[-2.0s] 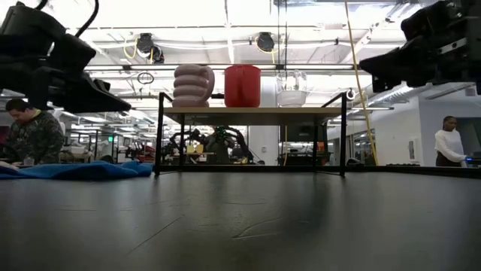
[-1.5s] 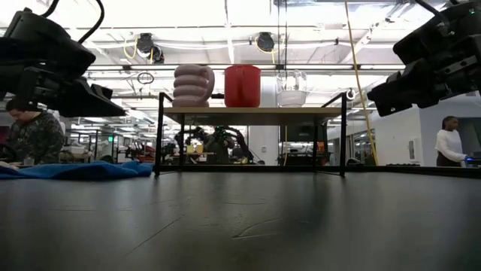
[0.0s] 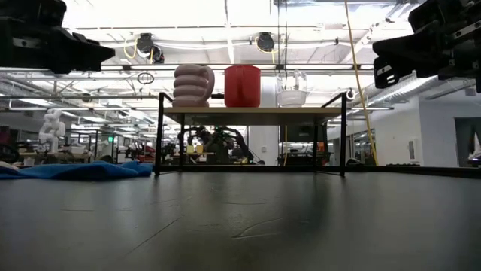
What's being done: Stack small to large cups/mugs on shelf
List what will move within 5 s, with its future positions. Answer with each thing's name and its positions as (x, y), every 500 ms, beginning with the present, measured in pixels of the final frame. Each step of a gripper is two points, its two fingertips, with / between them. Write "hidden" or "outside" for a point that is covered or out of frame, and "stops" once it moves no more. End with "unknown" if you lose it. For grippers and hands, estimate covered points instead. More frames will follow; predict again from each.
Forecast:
left gripper: (114, 50)/(114, 54) (108, 51)/(108, 55) (103, 51)/(103, 55) (100, 51)/(100, 55) (100, 52)/(100, 57) (103, 57)/(103, 61) (106, 62)/(106, 66) stops
right gripper: (373, 44)/(374, 49) (380, 33)/(381, 38) (386, 23)/(386, 28) (386, 20)/(386, 25) (383, 22)/(384, 26) (377, 31)/(377, 36) (371, 41)/(371, 45) (367, 47)/(367, 50) stops

